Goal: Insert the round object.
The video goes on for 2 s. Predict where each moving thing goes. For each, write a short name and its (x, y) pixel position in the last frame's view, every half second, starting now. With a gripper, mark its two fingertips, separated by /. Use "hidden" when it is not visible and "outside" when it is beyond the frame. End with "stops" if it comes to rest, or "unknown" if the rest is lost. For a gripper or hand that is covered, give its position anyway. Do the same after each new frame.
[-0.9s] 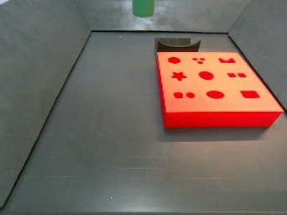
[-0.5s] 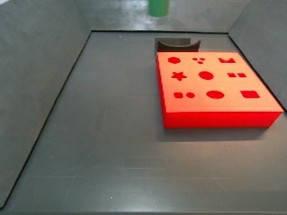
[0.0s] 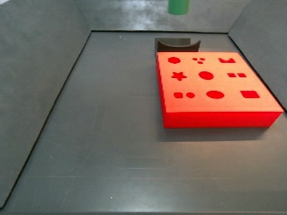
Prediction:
green cylinder: (179, 0) (191, 16) (201, 28) (208, 38) (214, 47)
robot gripper: outside (187, 17)/(209, 14) (192, 24)/(213, 21) (200, 35)/(220, 32) (207, 44)/(225, 41)

